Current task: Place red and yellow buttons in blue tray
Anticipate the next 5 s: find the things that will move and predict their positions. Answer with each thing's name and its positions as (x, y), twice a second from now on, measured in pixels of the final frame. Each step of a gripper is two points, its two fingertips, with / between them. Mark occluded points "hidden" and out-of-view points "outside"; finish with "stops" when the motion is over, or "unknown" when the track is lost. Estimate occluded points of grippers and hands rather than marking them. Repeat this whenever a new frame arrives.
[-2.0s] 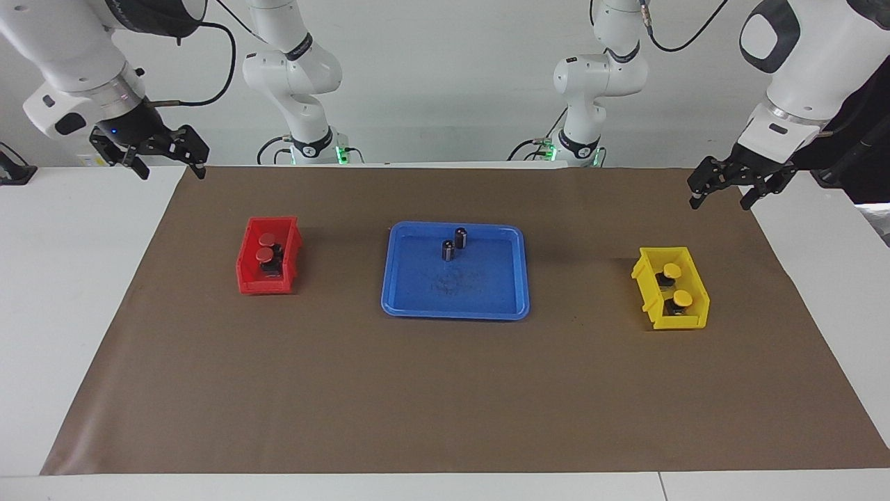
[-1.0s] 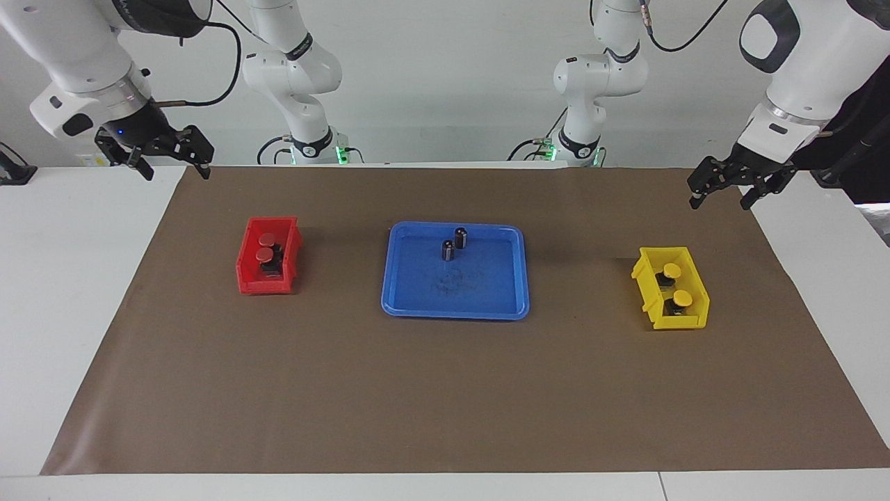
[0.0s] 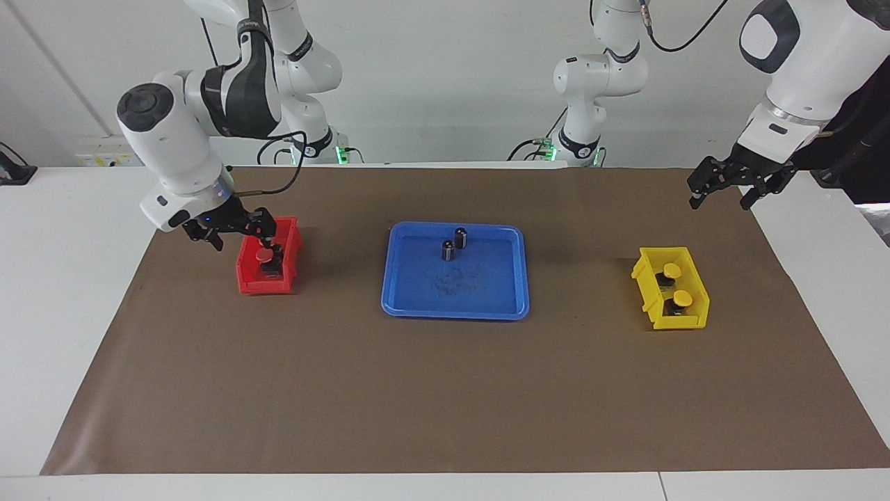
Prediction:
red button: (268, 262) (268, 262) (268, 262) (268, 262) (266, 259) (258, 245) (352, 249) (422, 259) (445, 268) stops
robot's left gripper: (697, 206)/(744, 206) (697, 206)/(744, 206) (697, 206)/(744, 206) (697, 206)/(744, 206) (697, 206)/(744, 206) (696, 206)/(743, 206) (691, 206)/(738, 206) (684, 251)/(723, 250) (671, 297)/(700, 296) stops
robot's right gripper: (222, 248)/(266, 246) (245, 262)/(273, 261) (252, 260)/(279, 258) (254, 261)/(279, 259) (256, 260)/(273, 258) (236, 240)/(255, 238) (319, 242)/(339, 241) (425, 254)/(443, 255) (430, 268)/(447, 269) (436, 271)/(455, 272) (397, 262)/(433, 266)

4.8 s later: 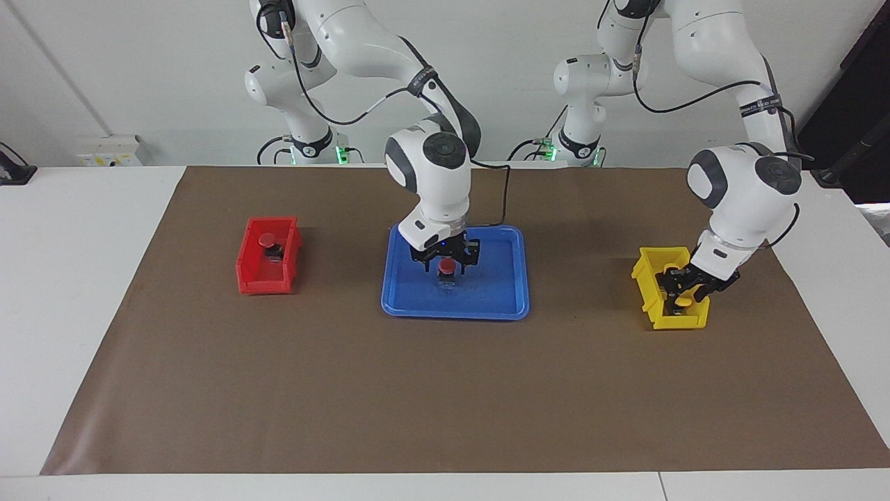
red button: (271, 246) (271, 246) (271, 246) (271, 246) (271, 246) (271, 246) (271, 246) (271, 246) (277, 241) (367, 254) (394, 264)
yellow button: (679, 303) (679, 303) (681, 302) (689, 283) (559, 275) (499, 276) (484, 278) stops
robot's left gripper: (672, 301)/(697, 300) (671, 301)/(696, 299) (679, 300)/(695, 299) (703, 277)/(721, 275) (545, 275)/(562, 272) (487, 272)/(504, 270) (474, 276)/(490, 274) (466, 274)/(499, 270) (569, 268)/(608, 260) (665, 282)/(700, 277) (676, 276)/(703, 272)
robot's right gripper: (428, 270)/(460, 272) (316, 231)/(355, 232) (242, 214)/(279, 211) (244, 228)/(273, 225) (247, 245)/(272, 242) (253, 248)/(277, 245) (256, 246)/(279, 244) (260, 246)/(277, 244) (252, 236)/(271, 234) (363, 249)/(382, 249) (395, 276)/(412, 277)

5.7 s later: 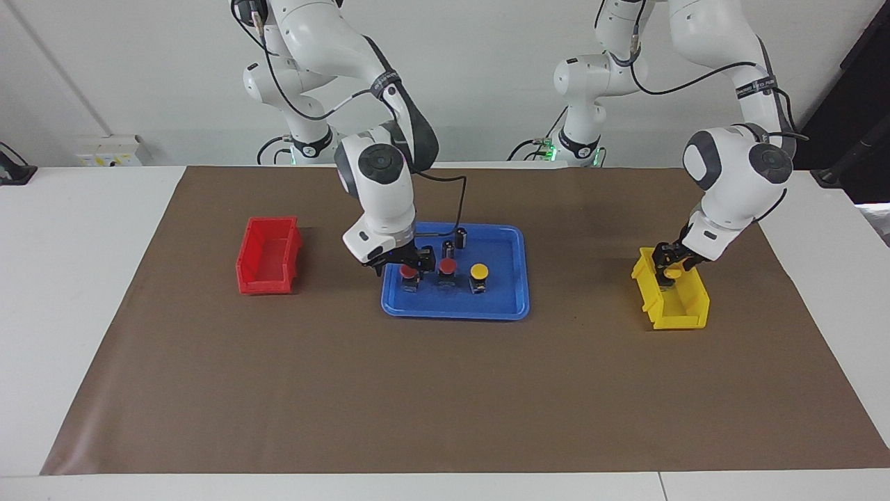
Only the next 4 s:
yellow button: (669, 276) (677, 270) (595, 256) (531, 260) (509, 269) (510, 274) stops
robot's left gripper: (660, 271)/(686, 269) (670, 270)/(686, 268) (610, 244)/(628, 242) (524, 253)/(541, 252) (503, 263)/(519, 263) (504, 269)/(520, 268) (501, 269)/(524, 268) (527, 252)/(568, 249) (635, 226)/(680, 226)
robot's right gripper: (382, 274)/(421, 277) (279, 231)/(324, 237) (176, 172)/(228, 175) (146, 176)/(197, 179) stops

